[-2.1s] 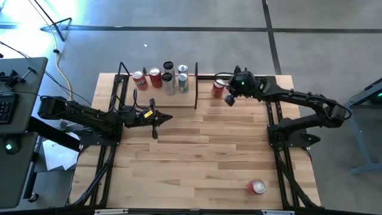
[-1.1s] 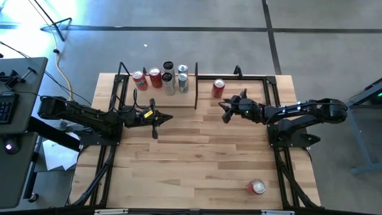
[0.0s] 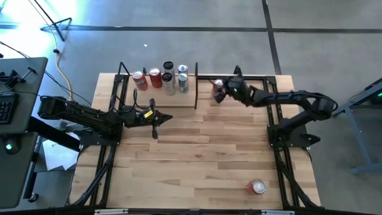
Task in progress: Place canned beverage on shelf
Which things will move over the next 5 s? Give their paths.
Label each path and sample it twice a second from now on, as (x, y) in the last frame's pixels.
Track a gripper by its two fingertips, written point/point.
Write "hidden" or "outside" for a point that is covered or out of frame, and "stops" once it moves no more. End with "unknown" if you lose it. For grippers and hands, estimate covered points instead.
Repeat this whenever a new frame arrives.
red soda can: (218, 88) (218, 89) (218, 89) (218, 89) (218, 89) (217, 89) (217, 90) (214, 109) (195, 123) (192, 122) (191, 121)
robot's right gripper: (215, 86)/(222, 80) (217, 81)/(224, 75) (217, 84)/(223, 77) (216, 83)/(222, 76) (216, 86)/(222, 79) (215, 87)/(221, 80) (216, 89)/(222, 84) (213, 104)/(221, 100) (196, 120)/(203, 116) (192, 121)/(200, 115) (204, 118)/(207, 113)

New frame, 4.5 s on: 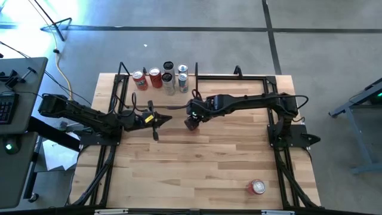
red soda can: (192, 122) (191, 121) (190, 120) (190, 119) (187, 121) (187, 121) (179, 117) (167, 111) (156, 103) (155, 93) (156, 91)
robot's left gripper: (172, 117)/(172, 118) (172, 120)/(172, 120) (174, 122)/(174, 122) (177, 117)/(178, 120) (180, 112)/(184, 123) (186, 112)/(189, 123) (186, 113)/(188, 122) (174, 113)/(174, 122) (156, 95)/(158, 104) (153, 86)/(157, 93) (153, 83)/(158, 92)
robot's right gripper: (192, 121)/(200, 115) (204, 118)/(207, 113) (198, 121)/(198, 121) (200, 114)/(200, 114) (194, 117)/(194, 117) (193, 117)/(193, 117) (193, 118)/(193, 118) (193, 121)/(193, 121) stops

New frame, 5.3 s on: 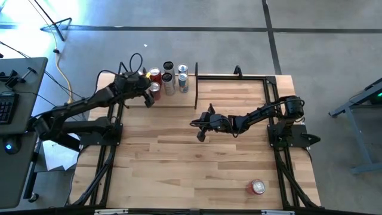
robot's left gripper: (153, 82)/(158, 91) (148, 78)/(155, 87) (145, 91)/(146, 92) (144, 92)/(144, 92) (148, 90)/(148, 90) (151, 97)/(151, 97) (156, 112)/(156, 112) (157, 114)/(157, 114) stops
robot's right gripper: (192, 122)/(192, 122) (192, 122)/(192, 122) (192, 124)/(192, 124) (192, 126)/(192, 126) (193, 126)/(193, 126) (202, 139)/(202, 139) (233, 162)/(234, 159) (253, 186)/(261, 177) (257, 187)/(265, 178) (261, 190)/(269, 182) (260, 185)/(268, 176)

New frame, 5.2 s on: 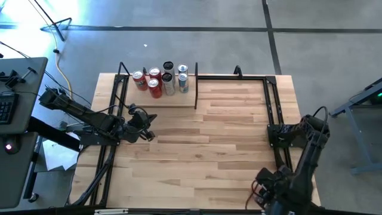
red soda can: (258, 192) (258, 192) (251, 185) (234, 171) (220, 163) (210, 159) (202, 155) (200, 154) stops
robot's left gripper: (157, 115)/(157, 115) (157, 115)/(157, 115) (157, 115)/(157, 115) (157, 115)/(157, 115) (158, 116)/(158, 116) (159, 118)/(159, 118) (161, 120)/(161, 120) (163, 122)/(163, 122) stops
robot's right gripper: (265, 188)/(271, 180) (275, 200)/(276, 199) (259, 190)/(259, 190) (241, 174)/(241, 174) (224, 162)/(224, 162) (222, 163)/(222, 163) (211, 155)/(211, 155) (218, 158)/(218, 158) (207, 151)/(207, 151) (211, 151)/(211, 151) (214, 150)/(214, 150)

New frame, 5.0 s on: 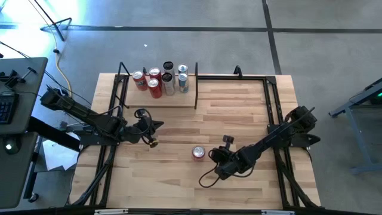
red soda can: (198, 153) (198, 153) (198, 153) (198, 153) (198, 153) (198, 152) (194, 145) (193, 142) (194, 142) (194, 141) (181, 135)
robot's left gripper: (164, 123)/(164, 123) (165, 123)/(165, 123) (168, 131)/(168, 131) (169, 129)/(169, 129) (177, 135)/(177, 135) (182, 141)/(182, 145) (187, 136)/(189, 147) (188, 132)/(191, 144) (193, 134)/(195, 145) (195, 132)/(197, 142) (187, 131)/(187, 140)
robot's right gripper: (214, 150)/(214, 150) (212, 152)/(212, 152) (211, 154)/(211, 154) (212, 160)/(212, 160) (207, 162)/(207, 162) (203, 159)/(203, 159) (196, 150)/(196, 150) (193, 150)/(193, 150) stops

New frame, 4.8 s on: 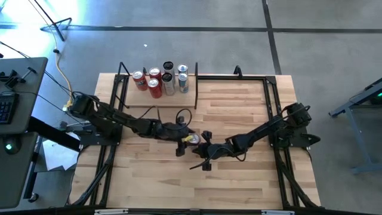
red soda can: (193, 140) (168, 128) (144, 112) (140, 100) (140, 95) (141, 92) stops
robot's left gripper: (195, 134)/(195, 143) (172, 123)/(171, 132) (146, 105)/(147, 114) (140, 93)/(142, 102) (139, 86)/(142, 95) (139, 83)/(143, 92) (134, 79)/(139, 87) (135, 80)/(136, 81) (131, 82)/(131, 82) (136, 81)/(136, 81) (136, 94)/(136, 94)

